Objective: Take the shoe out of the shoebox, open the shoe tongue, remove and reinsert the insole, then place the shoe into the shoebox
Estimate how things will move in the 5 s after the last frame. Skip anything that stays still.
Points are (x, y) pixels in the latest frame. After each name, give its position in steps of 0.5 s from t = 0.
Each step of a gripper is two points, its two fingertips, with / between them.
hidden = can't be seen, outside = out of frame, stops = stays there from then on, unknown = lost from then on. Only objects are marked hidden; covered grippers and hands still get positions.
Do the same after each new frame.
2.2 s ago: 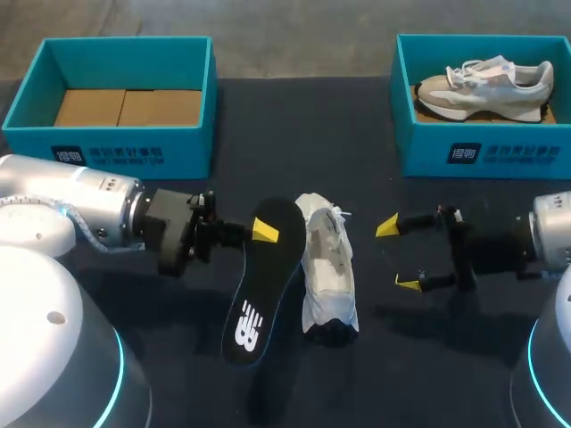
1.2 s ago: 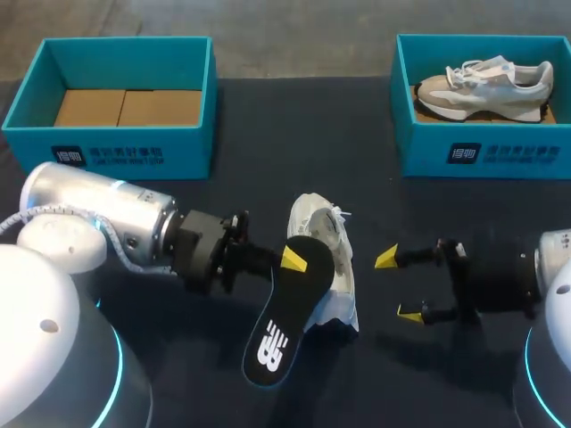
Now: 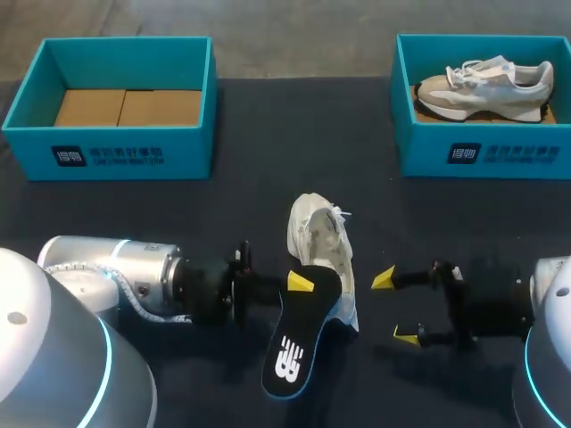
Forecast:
black insole: (301, 328) (307, 325) (311, 322) (314, 320) (318, 311) (319, 302) (317, 299) (313, 299) stops
robot's left gripper: (313, 289)/(312, 292) (317, 286)/(317, 290) (321, 282)/(321, 286) (324, 289)/(324, 292) (328, 285)/(328, 288) (326, 276)/(326, 280) (330, 278)/(330, 281) (327, 276)/(327, 279) (312, 277)/(312, 280) stops
robot's right gripper: (374, 287)/(394, 329) (369, 274)/(387, 315) (357, 275)/(375, 316) stops

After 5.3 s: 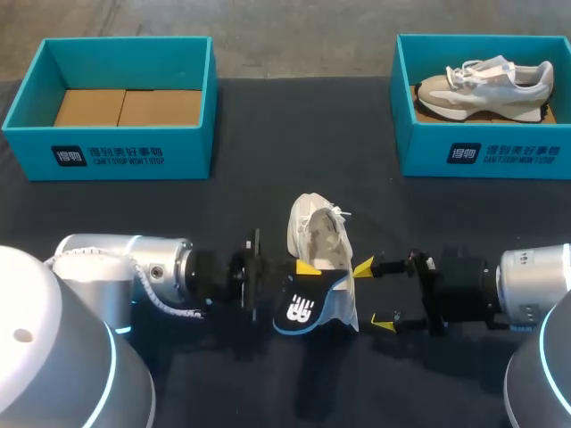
black insole: (314, 295) (315, 295) (317, 294) (317, 295) (316, 294) (319, 293) (321, 291) (324, 289) (327, 287) stops
robot's left gripper: (321, 275)/(320, 278) (329, 274)/(329, 277) (330, 275)/(329, 279) (323, 276)/(323, 279) (326, 274)/(325, 277) (328, 274)/(328, 278) (329, 273)/(329, 276) (331, 272)/(331, 275) stops
robot's right gripper: (355, 276)/(372, 316) (355, 276)/(372, 316) (355, 276)/(372, 316) (355, 276)/(372, 316) (358, 272)/(374, 313) (365, 273)/(380, 314) stops

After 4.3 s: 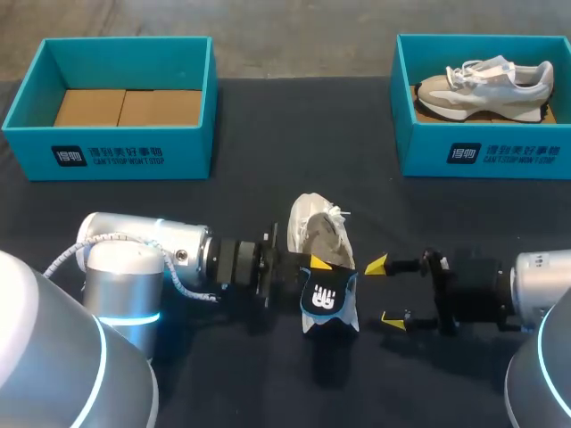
black insole: (328, 286) (328, 286) (328, 286) (328, 290) (329, 294) (329, 293) (328, 288) (328, 281) (330, 277) (328, 273) (328, 272)
robot's left gripper: (331, 270)/(330, 273) (332, 267)/(331, 270) (329, 268)/(329, 271) (327, 270)/(326, 275) (332, 268)/(330, 281) (329, 270)/(327, 285) (324, 279)/(324, 282) (325, 273)/(325, 276) stops

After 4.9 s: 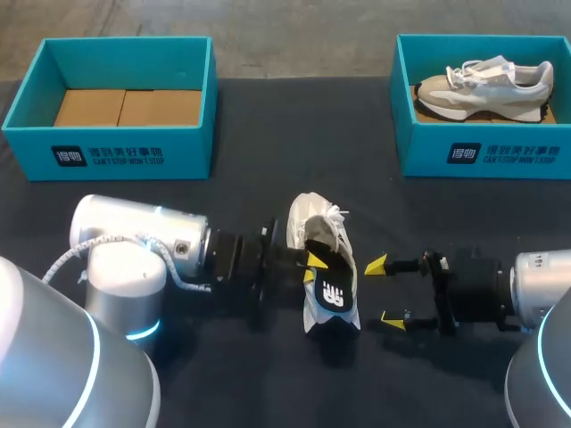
black insole: (328, 272) (329, 272) (329, 271) (329, 268) (328, 264) stops
robot's left gripper: (326, 267)/(325, 271) (332, 260)/(328, 278) (331, 264)/(328, 279) (329, 277)/(328, 279) (323, 273)/(322, 275) (328, 271)/(327, 273) (332, 270)/(330, 280) (329, 277)/(328, 280) (326, 270)/(325, 272) (332, 264)/(329, 275) (326, 268)/(323, 282)

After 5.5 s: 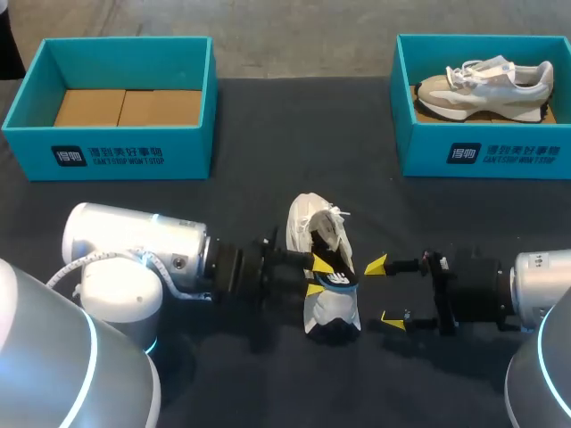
robot's left gripper: (332, 272)/(329, 284) (328, 279)/(327, 281) (326, 274)/(326, 276) (329, 265)/(325, 284) (324, 281)/(324, 282) (328, 276)/(328, 277) (333, 254)/(323, 289) (316, 258)/(311, 271) (316, 256)/(310, 265) (328, 260)/(319, 268) (327, 256)/(321, 260)
robot's right gripper: (366, 273)/(382, 314) (366, 273)/(382, 314) (366, 273)/(382, 314) (366, 273)/(382, 314) (366, 273)/(382, 314) (366, 273)/(382, 314) (366, 273)/(382, 314) (367, 269)/(383, 308) (387, 269)/(407, 304) (421, 277)/(445, 313) (453, 274)/(475, 310)

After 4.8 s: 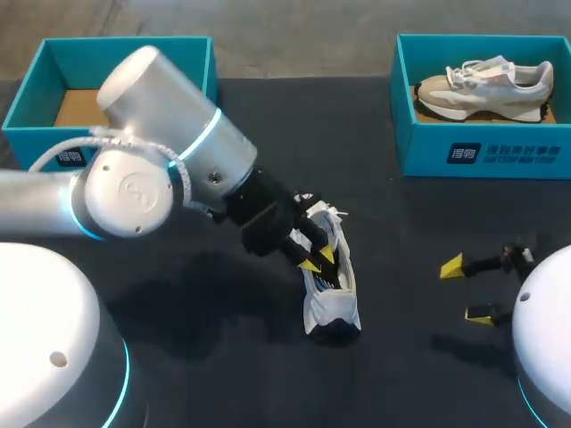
robot's left gripper: (331, 259)/(321, 266) (318, 252)/(317, 252) (311, 263)/(311, 263) (312, 276)/(312, 276) (319, 280)/(319, 280) (316, 286)/(315, 286) (319, 293)/(319, 292) (327, 297)/(326, 297) (320, 276)/(320, 276) (320, 292)/(320, 292) (331, 305)/(331, 305)
robot's right gripper: (442, 275)/(465, 311) (458, 274)/(480, 310) stops

